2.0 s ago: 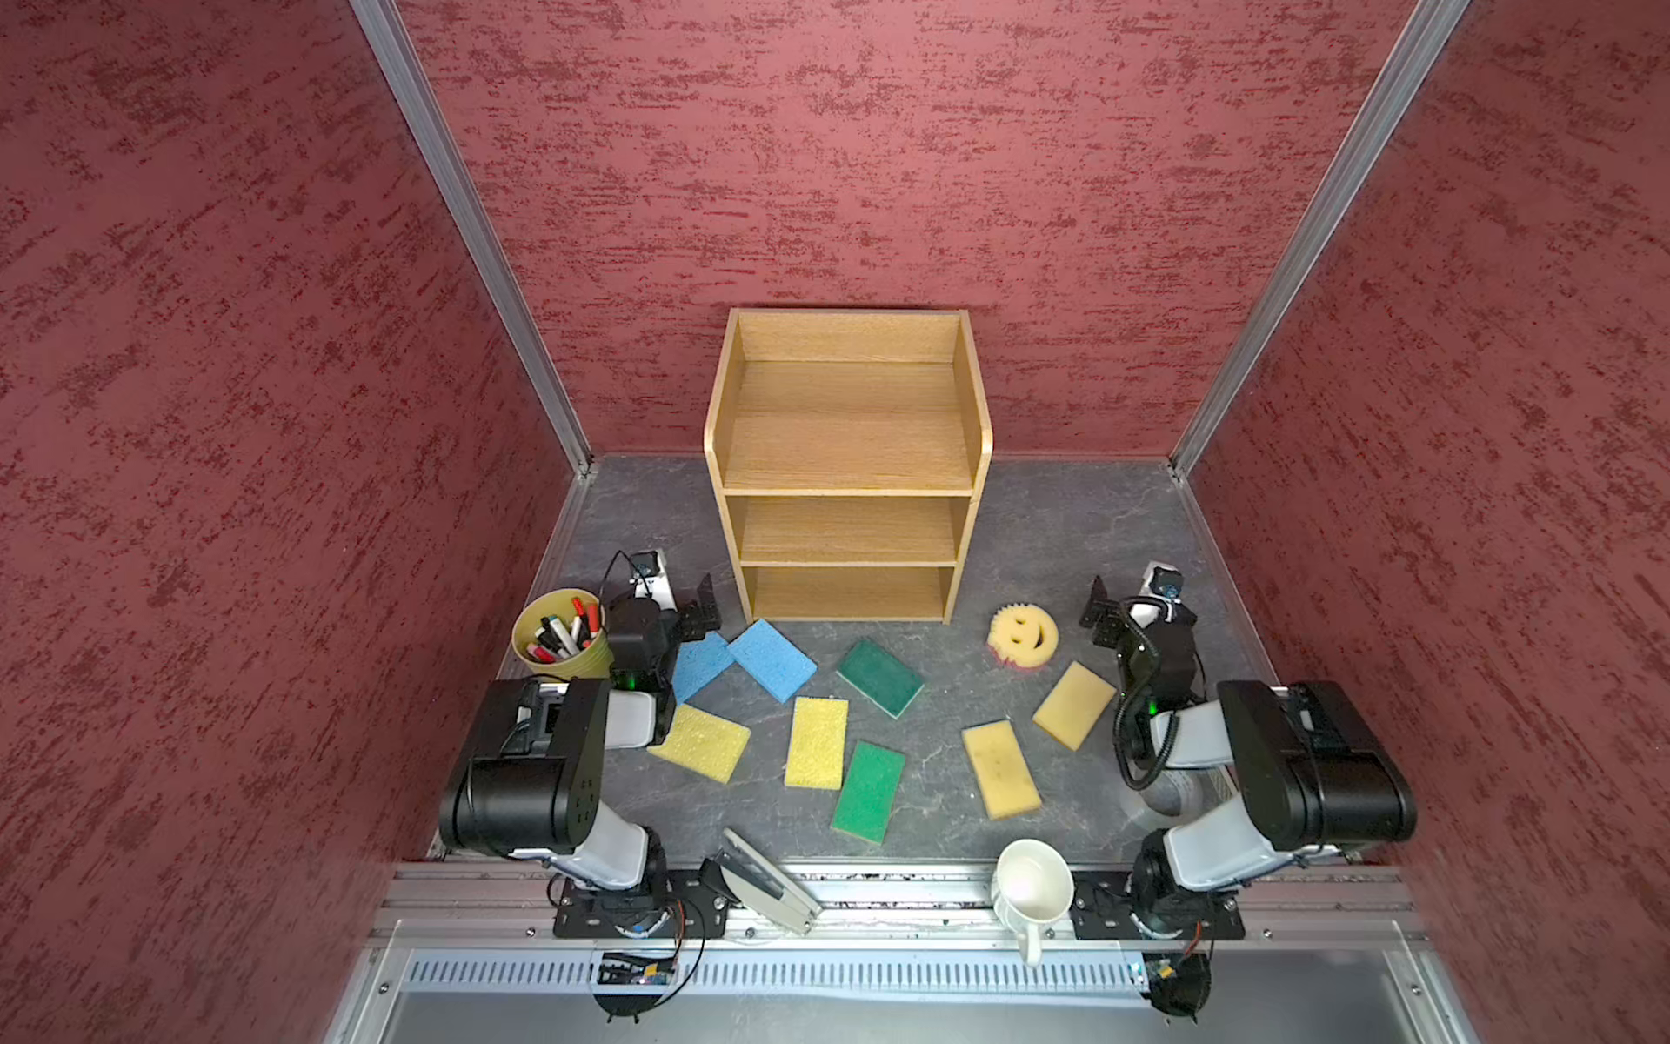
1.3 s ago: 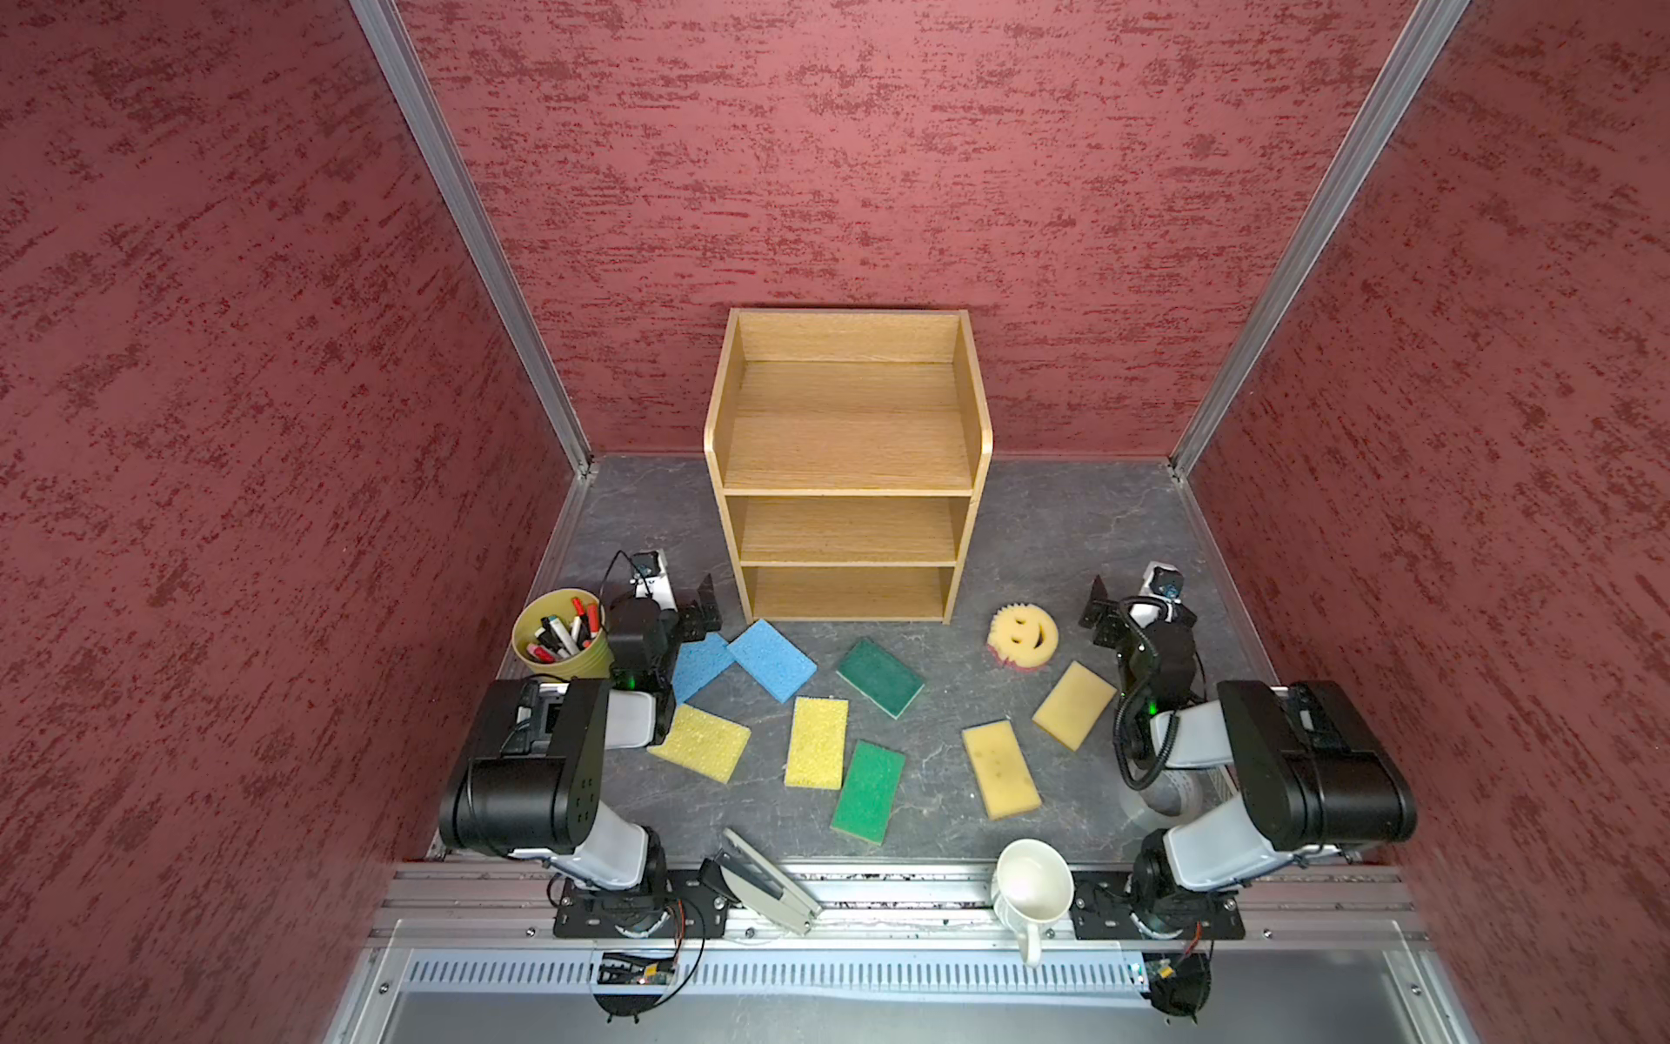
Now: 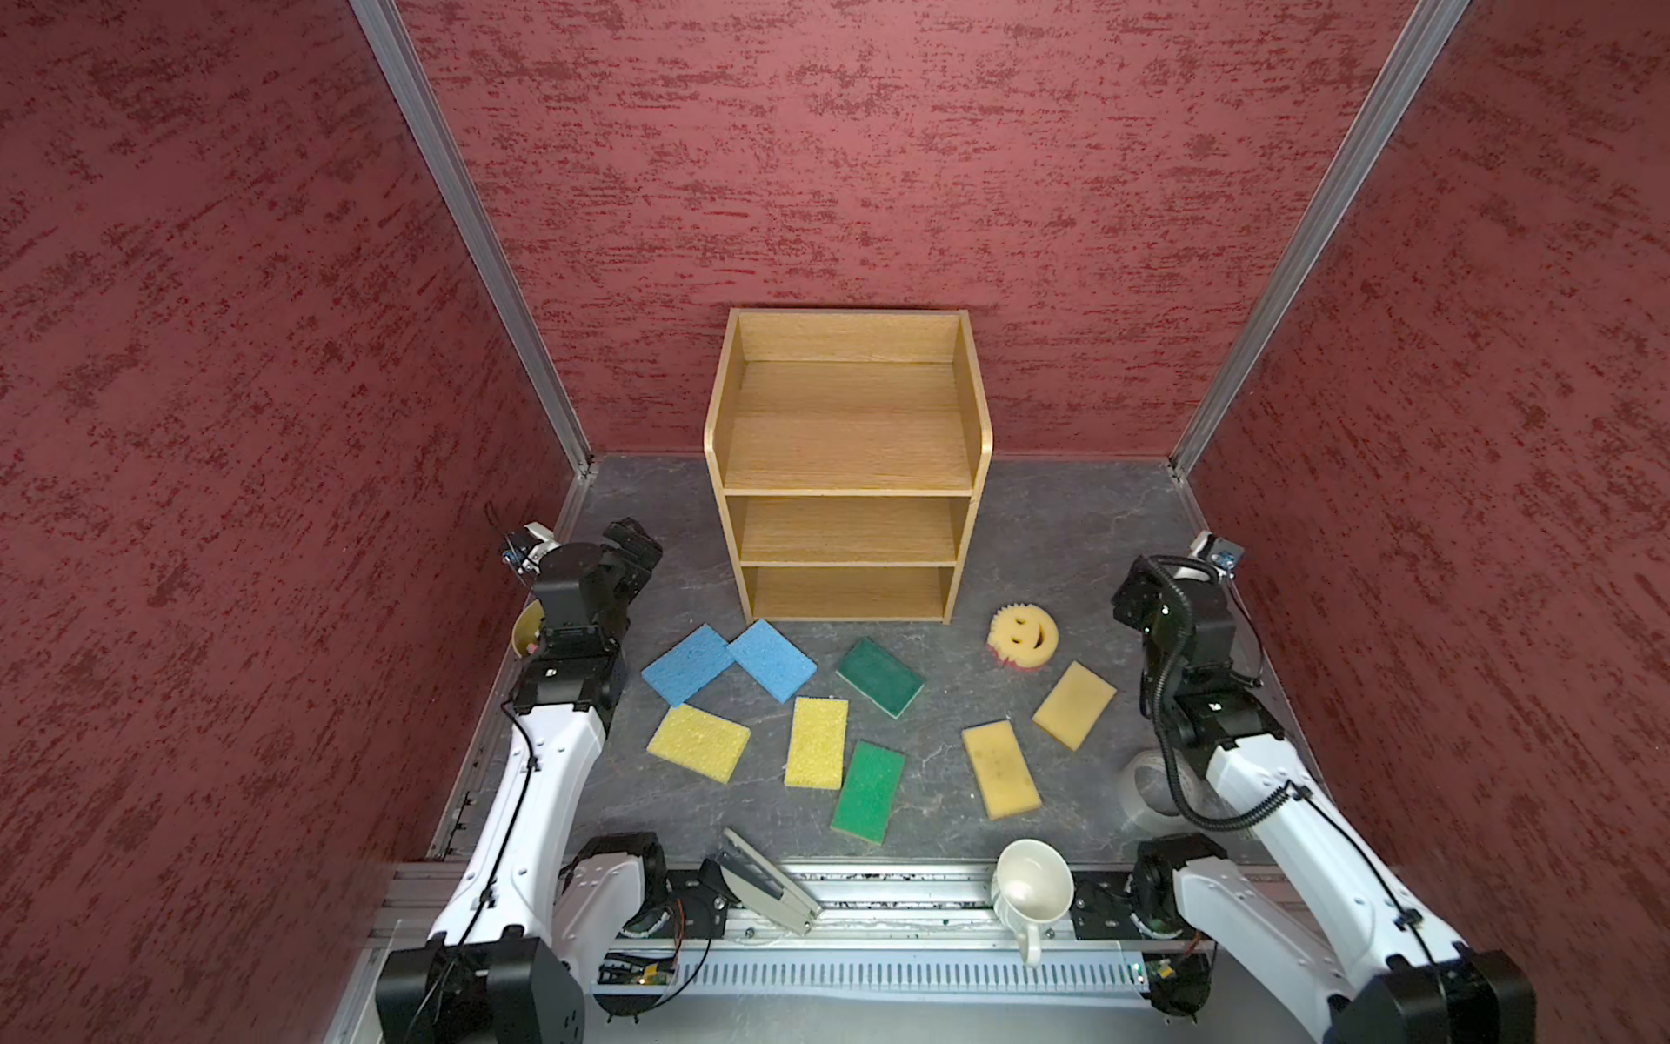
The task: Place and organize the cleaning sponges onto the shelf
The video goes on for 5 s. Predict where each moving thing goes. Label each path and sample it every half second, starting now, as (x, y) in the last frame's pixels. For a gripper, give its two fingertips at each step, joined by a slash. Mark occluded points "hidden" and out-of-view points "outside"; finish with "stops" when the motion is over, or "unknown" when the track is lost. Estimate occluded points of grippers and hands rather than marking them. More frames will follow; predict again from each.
bright green sponge: (869, 791) (869, 791) (869, 791) (869, 791) (869, 791) (869, 791) (865, 780) (849, 743) (819, 686) (800, 665) (783, 649)
robot's left gripper: (593, 573)/(631, 522) (649, 566)/(652, 563) (672, 571)/(673, 570) (681, 606)/(683, 603) (751, 662)/(758, 657) (767, 670)/(777, 663) (786, 672)/(795, 666) (764, 653)/(787, 640) (763, 683)/(795, 664) (799, 671)/(813, 661) (789, 645)/(792, 643)
robot's right gripper: (1137, 560)/(1181, 579) (1087, 591)/(1093, 592) (1035, 635)/(1046, 638) (939, 716)/(952, 713) (892, 771)/(916, 757) (878, 798)/(909, 782) (881, 758)/(889, 756) (858, 714)/(859, 714) (834, 651)/(834, 651) (818, 644)/(818, 644) (817, 666)/(845, 666)

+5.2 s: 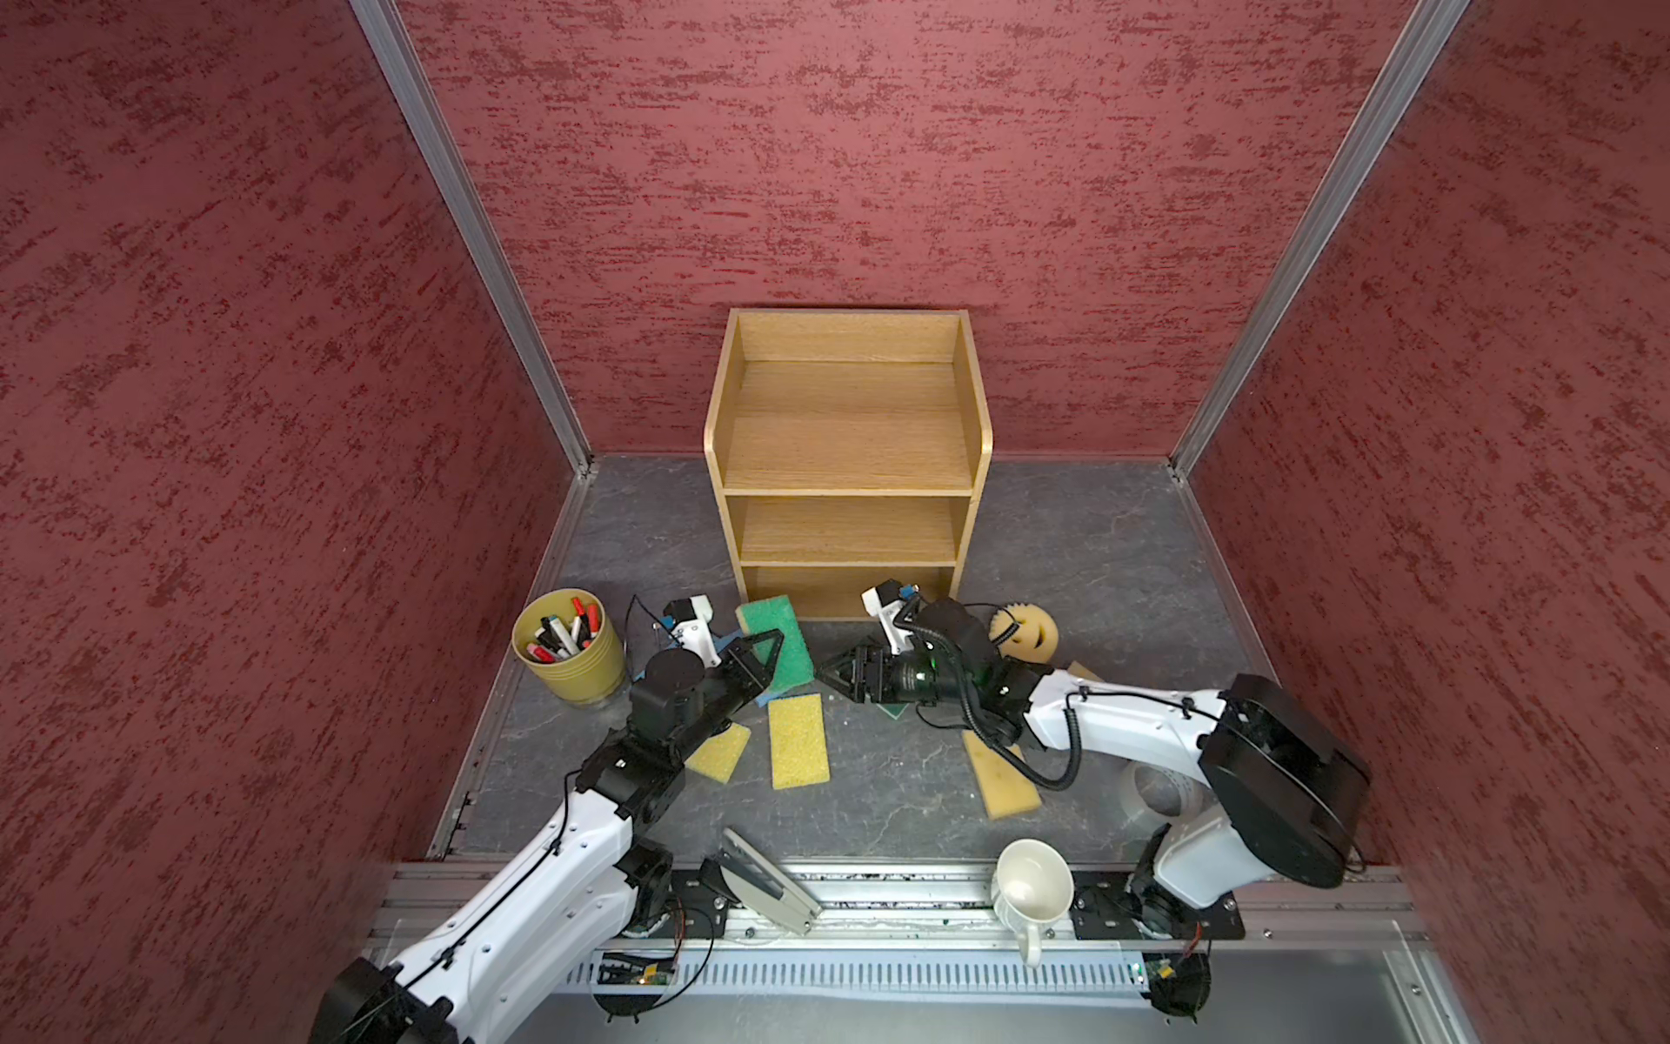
bright green sponge: (775, 642) (773, 633) (770, 626) (773, 613) (777, 599) (791, 598) (796, 591) stops
robot's left gripper: (778, 637)/(781, 634) (778, 628)/(781, 625) (768, 642)/(785, 620) (719, 651)/(745, 625) (703, 676)/(734, 648) stops
robot's right gripper: (814, 675)/(837, 676) (793, 666)/(808, 669) (797, 657)/(798, 657) (810, 654)/(811, 655) (792, 632)/(793, 632) (805, 629)/(805, 630) (803, 620)/(804, 620) (804, 609)/(810, 613) (801, 603)/(814, 614) (801, 606)/(819, 622) (797, 615)/(815, 630)

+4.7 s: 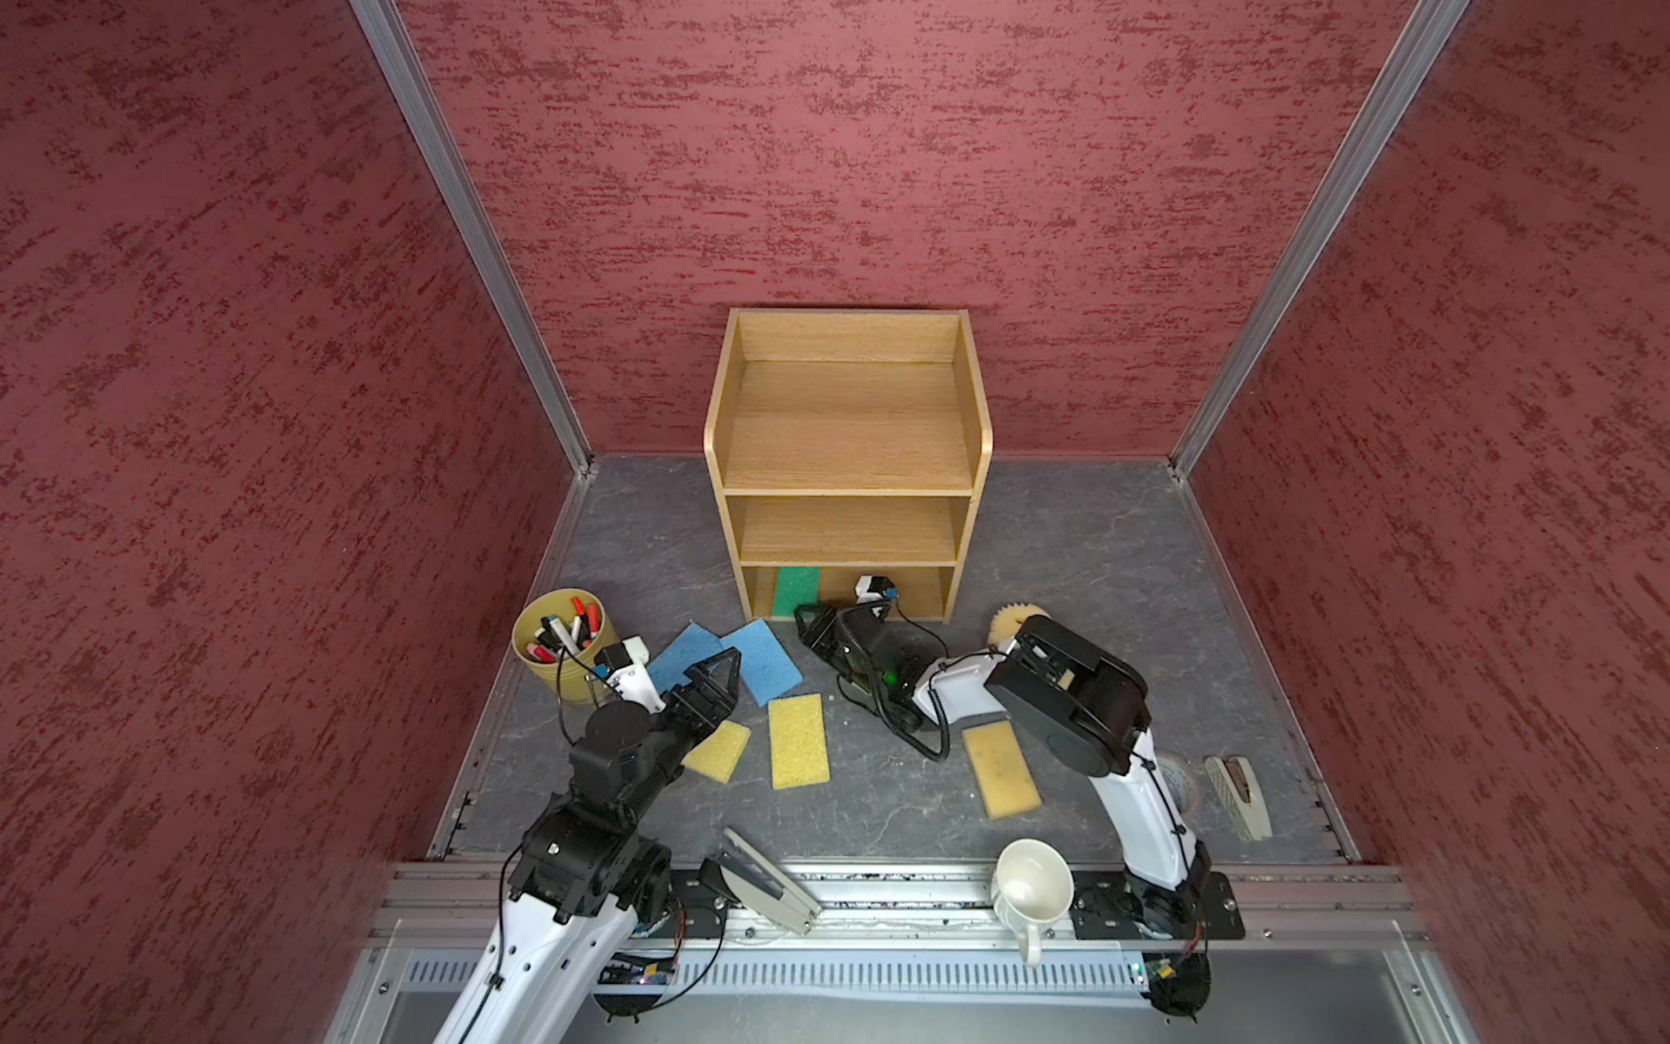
yellow sponge: (798, 739) (798, 739) (798, 739) (798, 739) (798, 739) (798, 739) (798, 739) (798, 741) (793, 744) (817, 705) (838, 695)
robot's left gripper: (706, 681)/(737, 653) (706, 681)/(737, 654) (706, 681)/(737, 654) (706, 682)/(738, 654) (706, 683)/(738, 654) (706, 684)/(737, 655) (712, 704)/(736, 682) (737, 747)/(763, 724) (743, 741)/(772, 717) (751, 714)/(782, 689) (764, 696)/(795, 672)
robot's right gripper: (801, 607)/(820, 623) (798, 622)/(809, 632) (797, 618)/(800, 620) (801, 616)/(804, 618) (802, 620)/(805, 622) (827, 641)/(832, 644) (844, 650)/(863, 648) (803, 774)/(830, 753) (815, 760)/(819, 757) (841, 696)/(841, 696) (873, 685)/(873, 685)

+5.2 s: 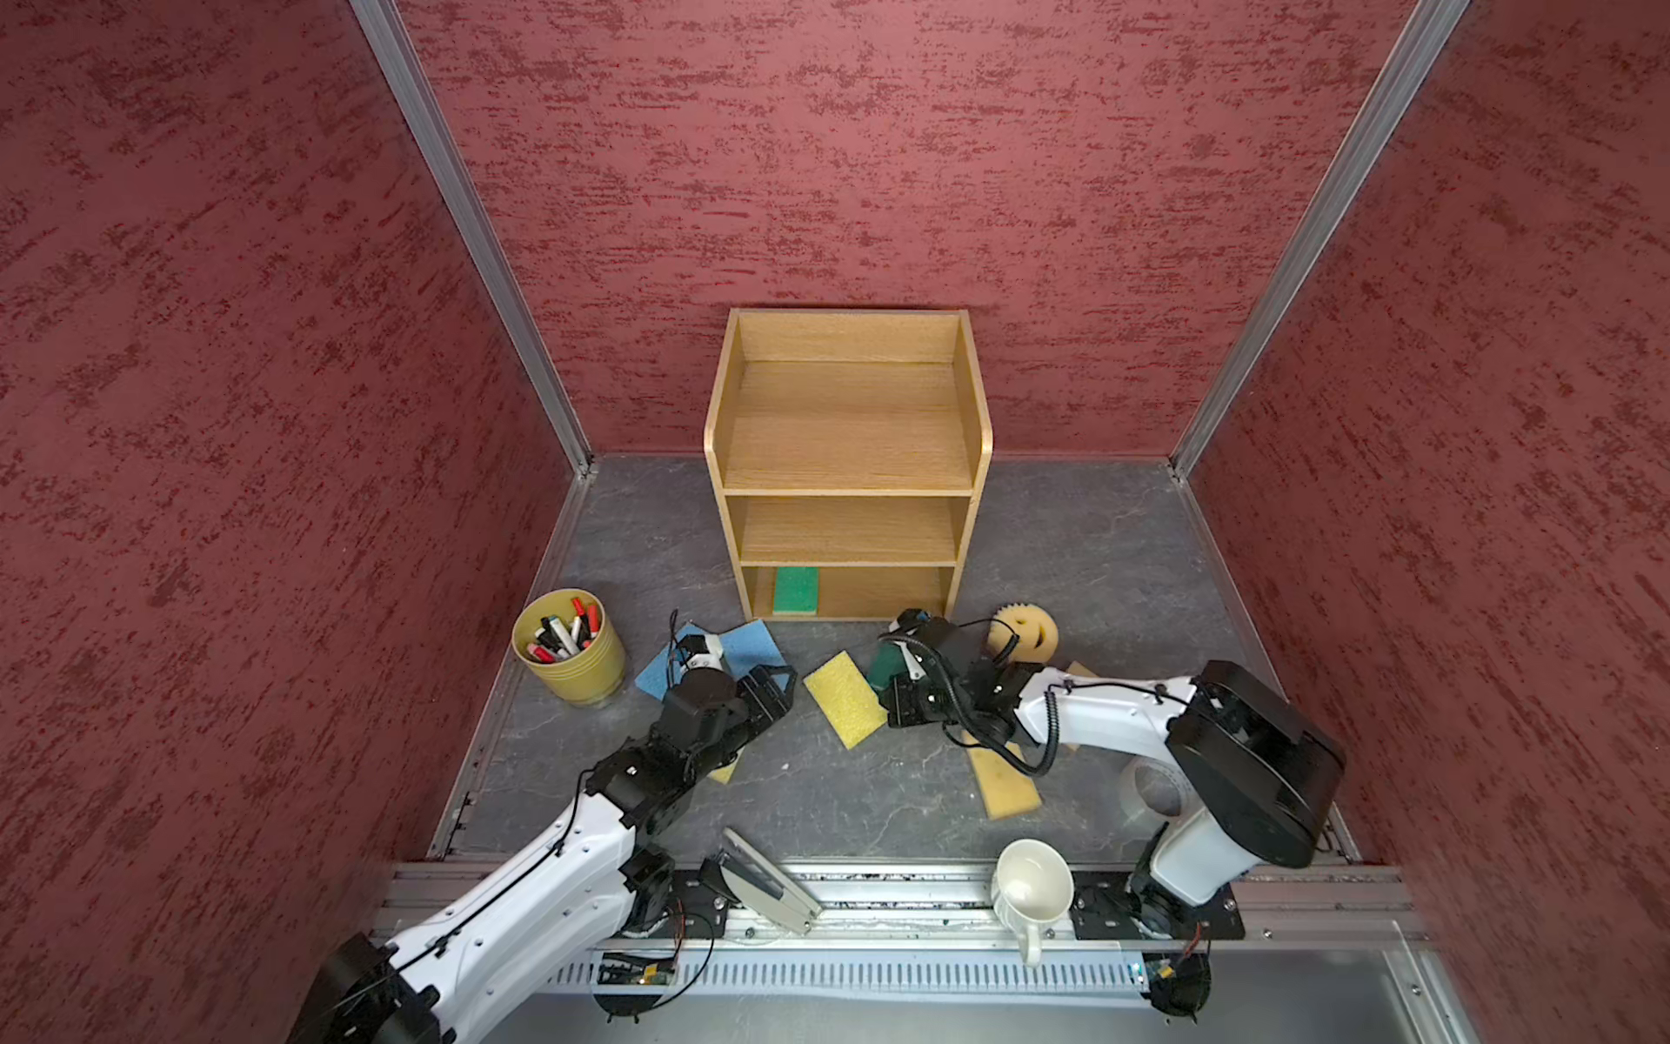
yellow sponge: (845, 699) (843, 702) (847, 684) (863, 625) (854, 596) (845, 585) stops
robot's right gripper: (880, 700)/(881, 700) (863, 710)/(883, 708) (869, 700)/(870, 700) (884, 641)/(884, 641) (871, 613)/(871, 613) (863, 601)/(865, 601) (873, 606)/(882, 607) (857, 630)/(857, 630) (841, 643)/(841, 643) (846, 629)/(846, 629) (855, 609)/(855, 609)

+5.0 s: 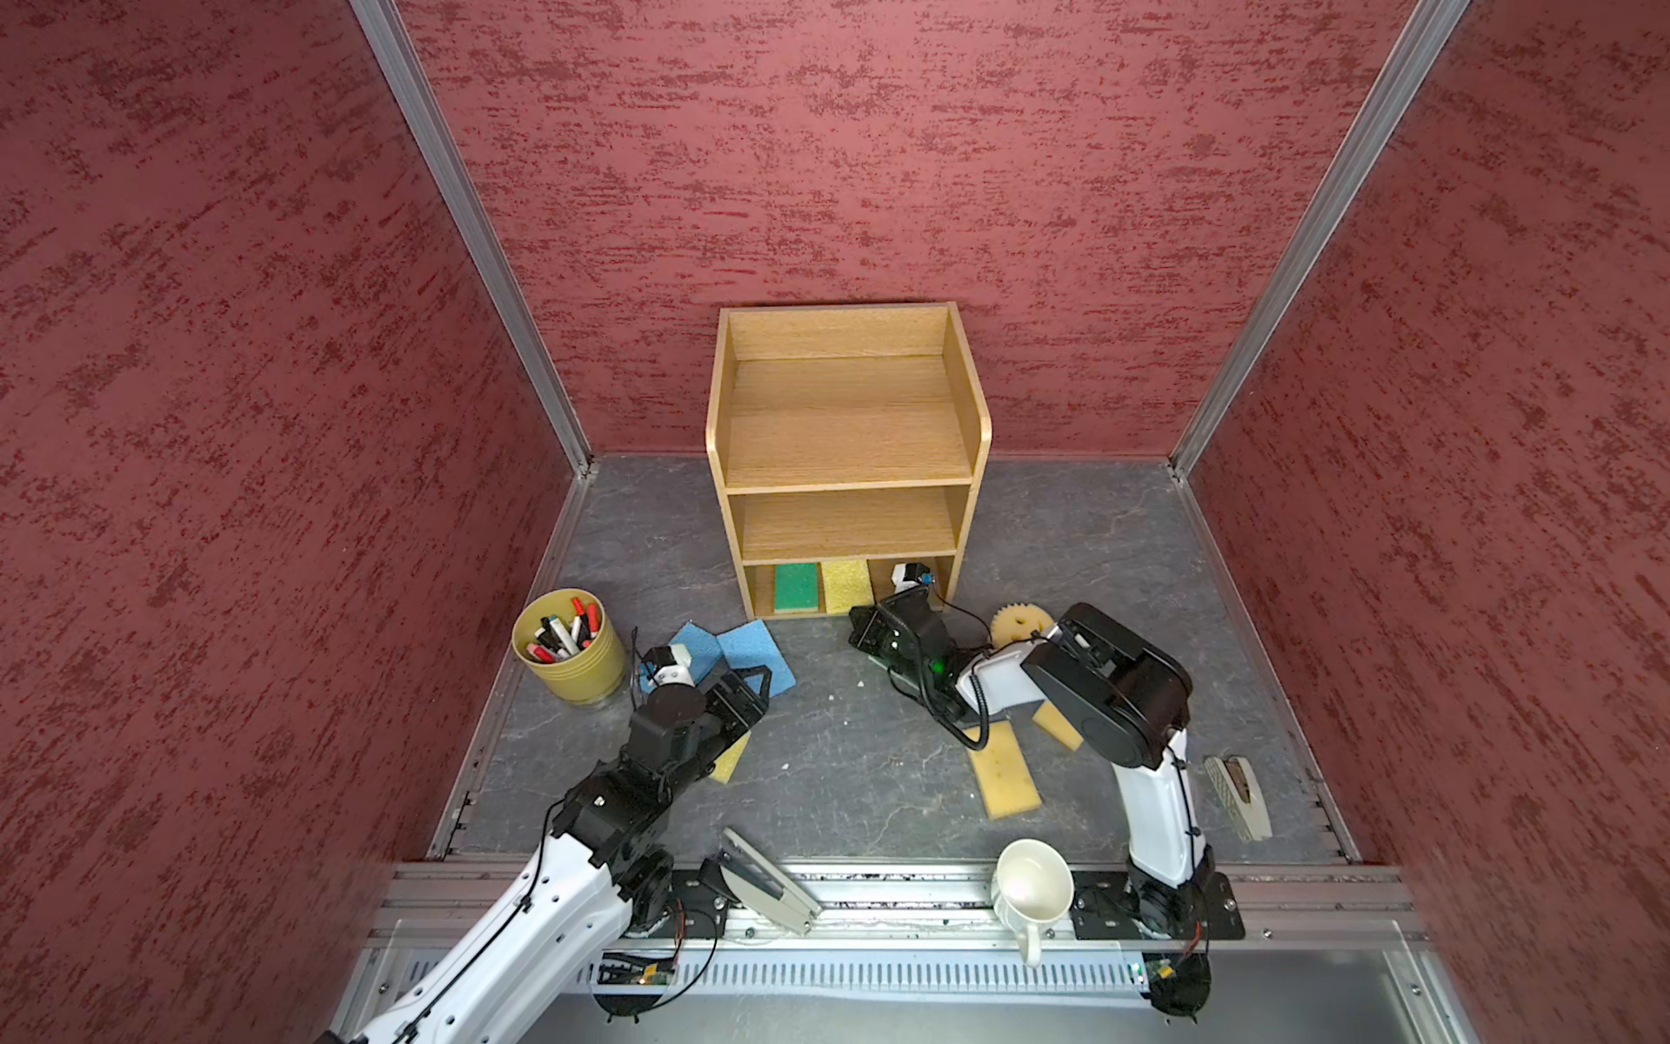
yellow sponge: (699, 741) (699, 741) (699, 741) (699, 741) (699, 741) (698, 741) (697, 741) (699, 741) (747, 720) (806, 685) (864, 647)
blue sponge: (678, 660) (678, 660) (678, 660) (678, 660) (678, 660) (678, 660) (678, 660) (683, 662) (713, 665) (722, 674) (725, 685)
robot's left gripper: (737, 701)/(768, 672) (740, 702)/(771, 672) (741, 701)/(773, 672) (741, 699)/(772, 671) (701, 711)/(735, 676) (653, 714)/(695, 662) (638, 684)/(679, 631) (641, 683)/(677, 629) (645, 683)/(680, 630) (653, 686)/(686, 635) (659, 686)/(690, 637)
robot's right gripper: (855, 609)/(855, 609) (851, 608)/(851, 608) (850, 608)/(850, 608) (858, 617)/(858, 617) (851, 657)/(860, 656) (738, 722)/(757, 698) (721, 727)/(734, 709) (723, 727)/(724, 726) (779, 719)/(779, 719) (807, 689)/(807, 689) (883, 661)/(883, 661)

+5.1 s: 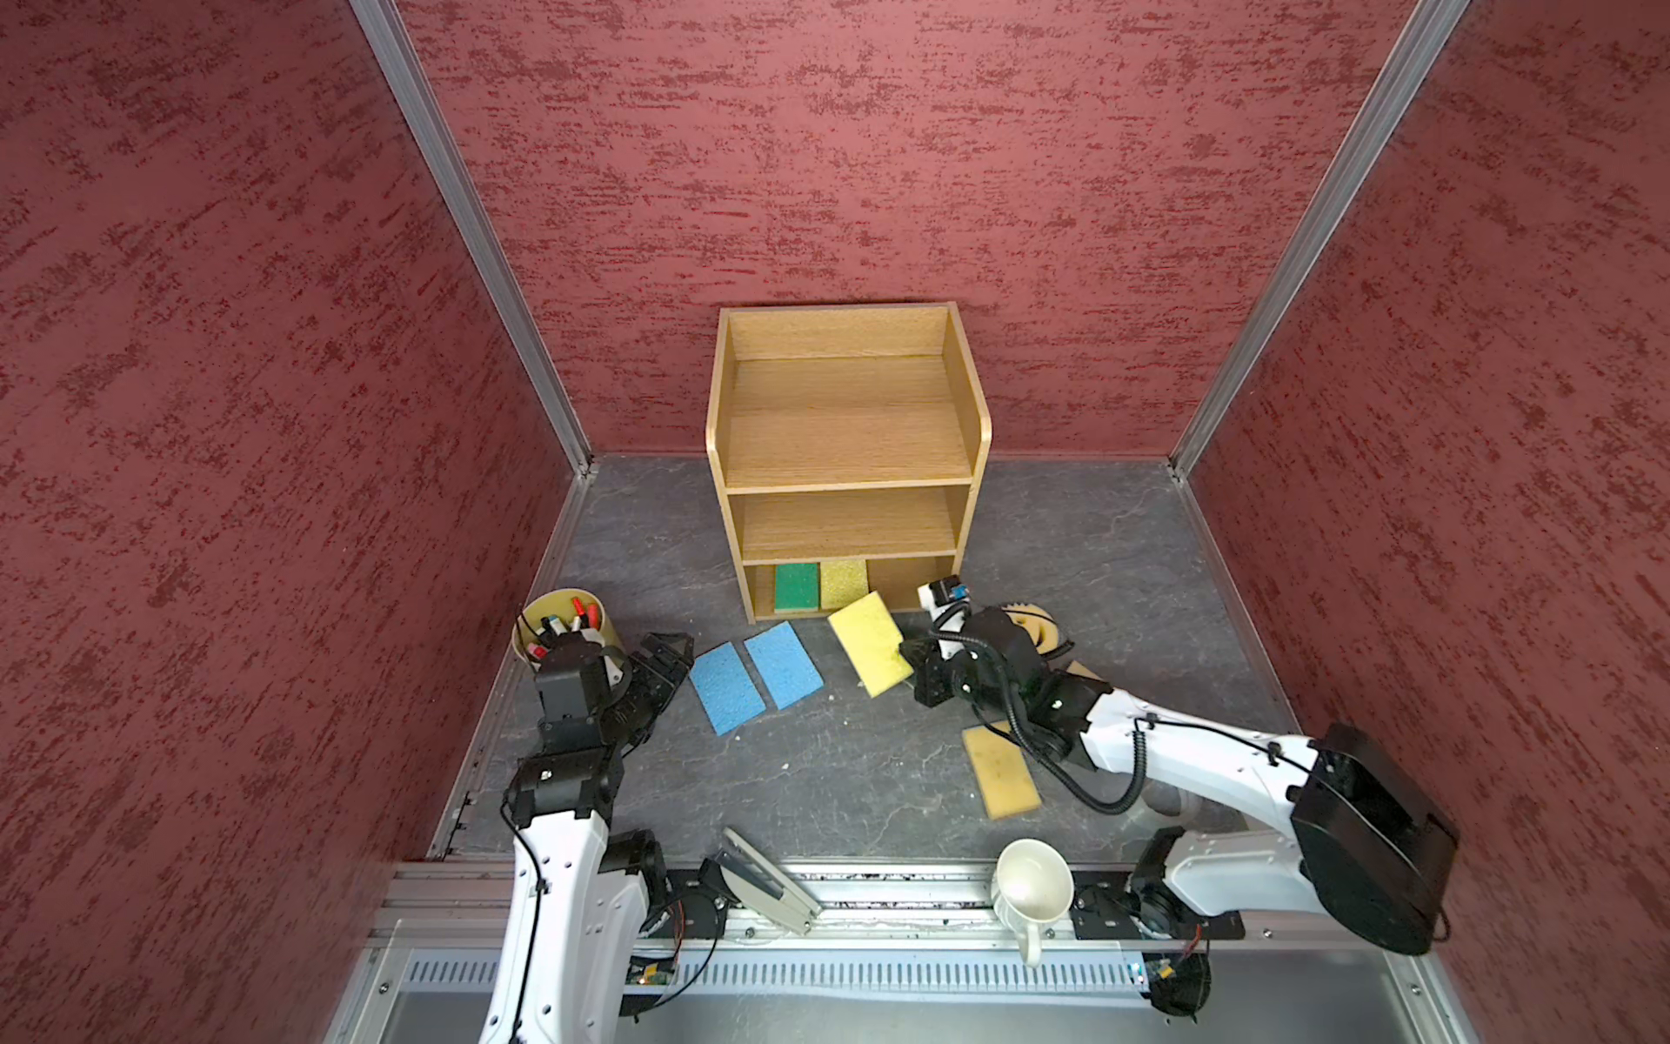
yellow sponge: (872, 642) (909, 600) (903, 593) stops
robot's left gripper: (662, 687)/(690, 639) (677, 691)/(700, 649) (695, 694)/(719, 653) stops
robot's right gripper: (900, 649)/(900, 649) (933, 612)/(933, 612) (916, 600)/(916, 600) (921, 600)/(930, 601) (923, 608)/(937, 610) (909, 635)/(909, 635) (927, 634)/(927, 634) (918, 627)/(918, 627) (924, 626)/(925, 626) (921, 620)/(932, 635) (923, 614)/(926, 620)

